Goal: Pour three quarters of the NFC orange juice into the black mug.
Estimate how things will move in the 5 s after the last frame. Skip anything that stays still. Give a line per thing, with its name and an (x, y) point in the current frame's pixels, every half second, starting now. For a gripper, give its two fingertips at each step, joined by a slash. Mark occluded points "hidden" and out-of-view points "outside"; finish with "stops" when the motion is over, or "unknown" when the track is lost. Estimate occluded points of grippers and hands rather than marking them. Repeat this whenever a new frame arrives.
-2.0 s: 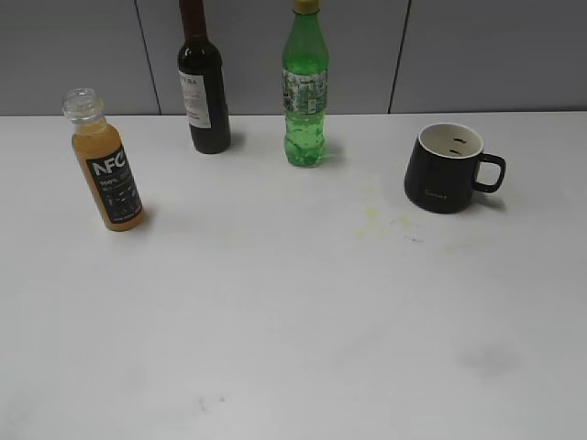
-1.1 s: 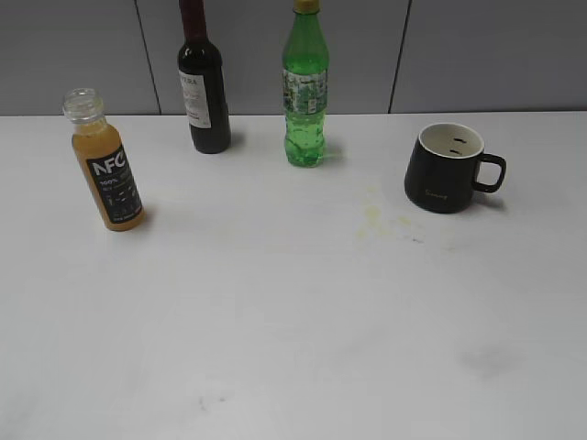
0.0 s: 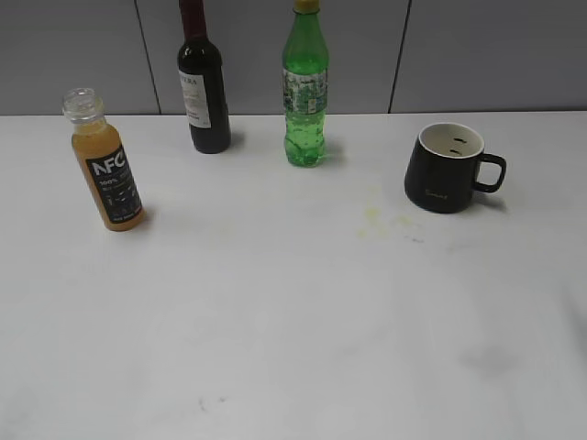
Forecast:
black mug: (449, 169) (449, 169) (449, 169) (449, 169) (449, 169) (457, 170) (453, 147) (348, 162) (280, 224) (285, 257) (287, 259)
robot's right gripper: outside (532, 175)/outside (509, 196)/(567, 195) (496, 179)/(552, 179) (491, 171)/(543, 172) (507, 168)/(512, 168) (504, 144)/(507, 144) (397, 123)/(401, 122) (321, 186)/(324, 185) (329, 219)/(333, 217) (328, 230)/(348, 222)

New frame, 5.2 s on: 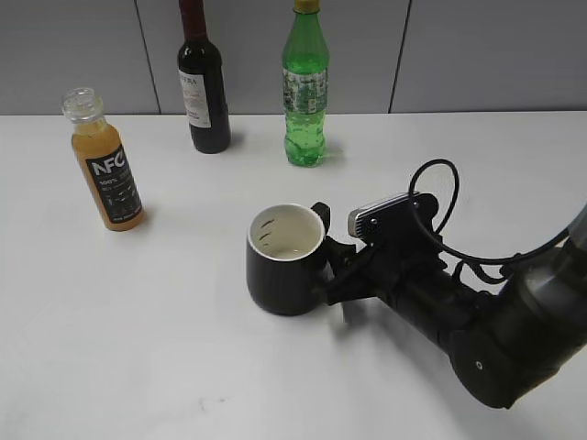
robot's right gripper: (329, 242)/(360, 230) (344, 264)/(394, 246) (373, 219)/(432, 197) (402, 307)/(457, 274) (576, 320)/outside outside outside stops

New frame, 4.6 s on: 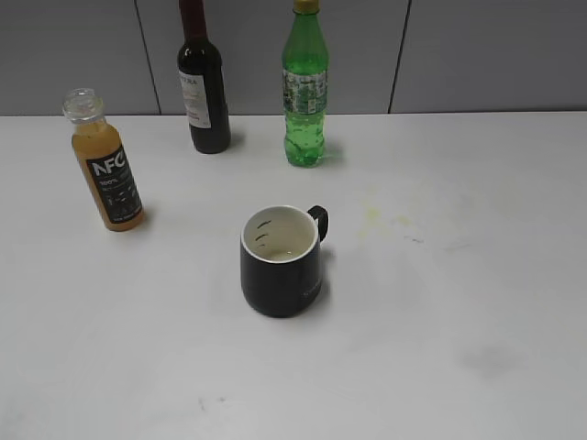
NFC orange juice bottle: (105, 163) (105, 163) (105, 163) (105, 163) (105, 163) (105, 163) (105, 163) (106, 161) (107, 159) (132, 136) (188, 150)
robot's left gripper: outside outside outside outside outside/(34, 161) (50, 181)/(104, 189) (87, 171)/(136, 179) (106, 168)/(150, 175) (116, 166)/(148, 172) (142, 143)/(173, 154) (205, 154)/(232, 177)

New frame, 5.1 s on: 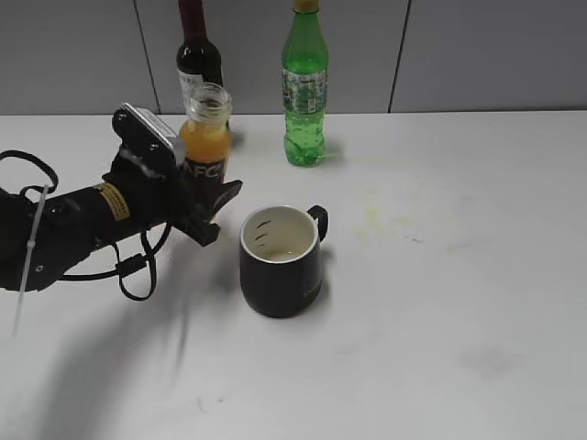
NFC orange juice bottle: (204, 156) (219, 166) (219, 168) (219, 169) (220, 173) (223, 176) (224, 178) (225, 180) (226, 180) (226, 176) (226, 173)
robot's left gripper: (210, 156)/(235, 182) (217, 163)/(238, 195) (216, 152)/(232, 188) (213, 133)/(227, 171) (217, 138)/(227, 175) (215, 135)/(225, 170) (214, 134)/(222, 169) (213, 133)/(220, 168) (213, 133)/(218, 167) (212, 131)/(216, 165) (212, 130)/(215, 163)

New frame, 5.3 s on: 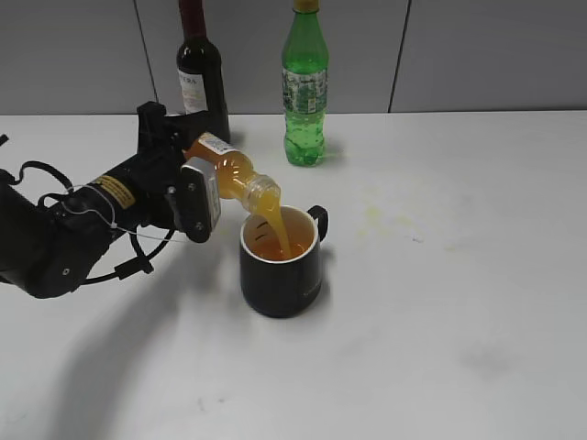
NFC orange juice bottle: (227, 170) (227, 165) (227, 165) (227, 164) (227, 163) (226, 161) (222, 158) (180, 138) (132, 120) (105, 139) (111, 151)
robot's left gripper: (210, 116)/(214, 151) (208, 106)/(212, 141) (209, 106)/(211, 139) (210, 104)/(210, 137) (210, 102)/(210, 135) (210, 102)/(210, 134) (207, 103)/(214, 139) (189, 121)/(217, 150) (127, 124)/(163, 134) (108, 144)/(144, 151) (114, 155)/(148, 162)

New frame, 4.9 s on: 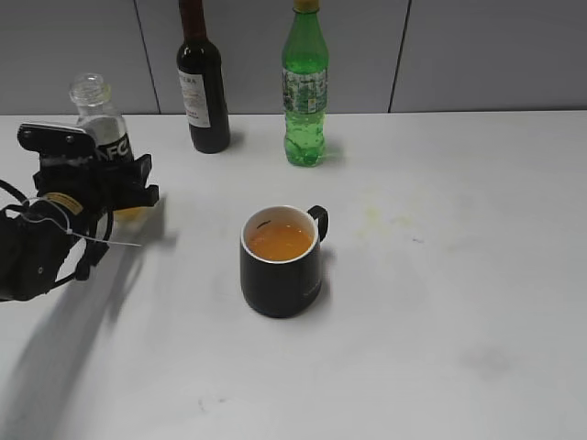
robot's left gripper: (113, 154)/(148, 161) (119, 157)/(152, 163) (120, 158)/(156, 165) (116, 158)/(160, 166) (109, 151)/(155, 158) (99, 182)/(146, 189) (68, 166)/(121, 173) (44, 234)/(97, 238) outside outside outside

